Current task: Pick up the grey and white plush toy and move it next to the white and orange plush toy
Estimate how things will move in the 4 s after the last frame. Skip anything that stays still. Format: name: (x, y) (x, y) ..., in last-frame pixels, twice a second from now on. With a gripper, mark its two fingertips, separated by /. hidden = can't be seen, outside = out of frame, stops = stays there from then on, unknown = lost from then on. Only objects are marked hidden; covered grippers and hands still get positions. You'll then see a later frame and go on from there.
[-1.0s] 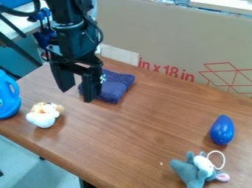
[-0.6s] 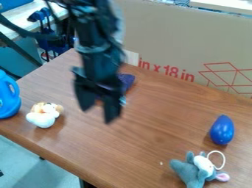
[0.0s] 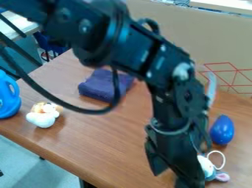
grey and white plush toy: (198, 171) (198, 171) (201, 173) (209, 178) (212, 179) (195, 162) (135, 133) (102, 120) (99, 120)
black robot gripper: (156, 175)/(183, 187) (161, 181)/(190, 187) (168, 178)/(196, 187) (176, 176)/(203, 187) (183, 180)/(196, 187) (165, 168)/(175, 179) (111, 144)/(120, 151) (82, 132)/(90, 136) (78, 132)/(88, 135)

